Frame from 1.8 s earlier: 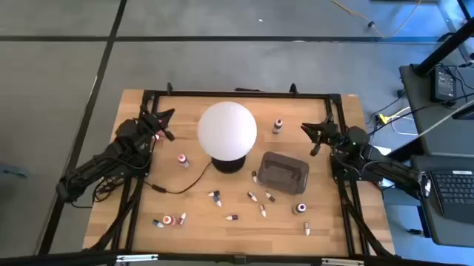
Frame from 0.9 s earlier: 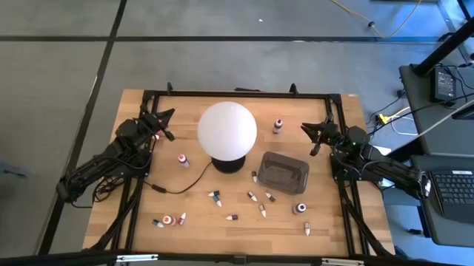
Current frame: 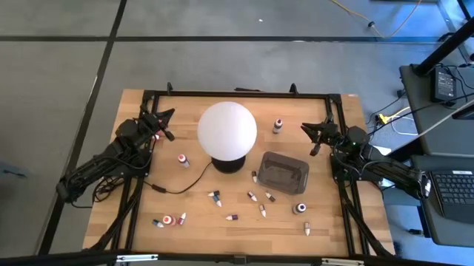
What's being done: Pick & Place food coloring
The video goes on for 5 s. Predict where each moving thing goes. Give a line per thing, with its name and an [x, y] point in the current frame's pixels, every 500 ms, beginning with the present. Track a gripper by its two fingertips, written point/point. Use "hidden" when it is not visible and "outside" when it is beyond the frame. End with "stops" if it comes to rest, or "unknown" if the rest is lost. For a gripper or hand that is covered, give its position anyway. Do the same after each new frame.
robot's right gripper: [300, 126]/[302, 124] [300, 126]/[302, 124] [300, 126]/[302, 124] [300, 126]/[302, 124] [300, 126]/[302, 124] [301, 125]/[302, 123] [300, 127]/[303, 121] [306, 122]/[310, 112] [290, 114]/[295, 105] [282, 119]/[286, 110] [278, 120]/[282, 112]

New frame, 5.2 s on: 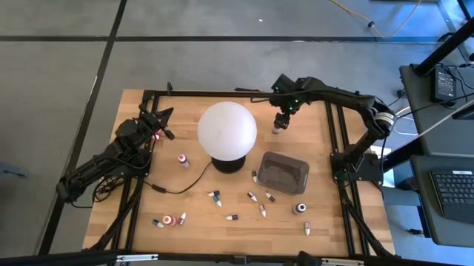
large dark food coloring bottle: [277, 126] [277, 126] [277, 126] [277, 126] hidden hidden [273, 124] [275, 124] [275, 137] [273, 157] [270, 160]
robot's right gripper: [278, 121]/[282, 113] [276, 127]/[280, 118] [277, 125]/[281, 116] [279, 128]/[282, 120] [276, 126]/[279, 118] [276, 127]/[278, 120] [275, 126]/[276, 121] [275, 123]/[277, 118] [283, 142]/[285, 136] [276, 160]/[276, 154] [275, 163]/[276, 158]

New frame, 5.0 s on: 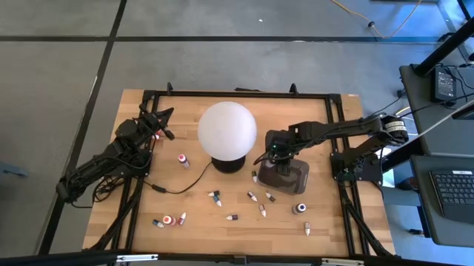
robot's right gripper: [275, 163]/[276, 158] [275, 163]/[275, 157] [274, 160]/[275, 154] [274, 160]/[275, 154] [274, 161]/[275, 153] [277, 160]/[278, 151] [297, 185]/[294, 175] [305, 213]/[299, 203] stops

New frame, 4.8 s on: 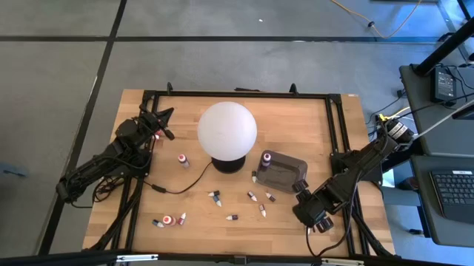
large purple food coloring bottle: hidden [299, 209] [299, 209] [299, 210] [300, 211] [300, 211] [301, 212] [300, 212] [300, 212] [296, 203] [286, 172]
robot's right gripper: [306, 215]/[301, 206] [305, 214]/[299, 205] [305, 213]/[299, 204] [307, 216]/[301, 207] [308, 216]/[301, 207] [307, 215]/[301, 206] [306, 214]/[302, 208] [305, 214]/[301, 208] [304, 214]/[301, 209] [302, 205]/[299, 198] [289, 167]/[289, 160]

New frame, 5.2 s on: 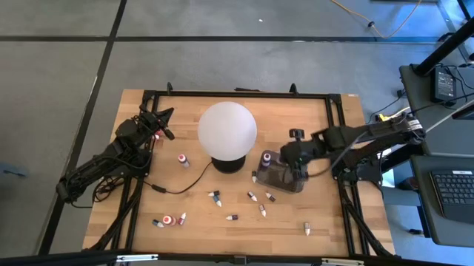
robot's right gripper: [284, 162]/[284, 155] [279, 163]/[278, 157] [276, 165]/[276, 159] [276, 165]/[276, 158] [275, 165]/[275, 157] [274, 157]/[275, 149] [299, 202]/[294, 194] [305, 225]/[297, 219] [310, 230]/[302, 225] stops

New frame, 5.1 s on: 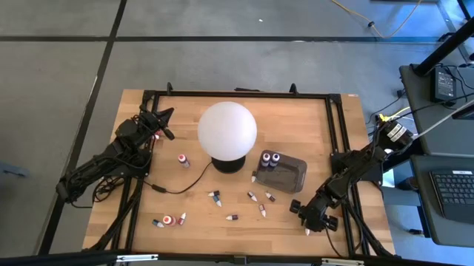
small white-capped food coloring bottle: [307, 228] [307, 228] [304, 225] [289, 205] [276, 181] [273, 177] [273, 180] hidden hidden hidden [276, 180]
robot's right gripper: [310, 229]/[303, 225] [308, 228]/[301, 224] [306, 225]/[302, 222] [289, 207]/[286, 204] [274, 180]/[273, 176] [272, 178]/[272, 174] [273, 178]/[272, 173] [275, 185]/[274, 179] [269, 190]/[268, 184] [273, 198]/[272, 192] [274, 201]/[276, 195]

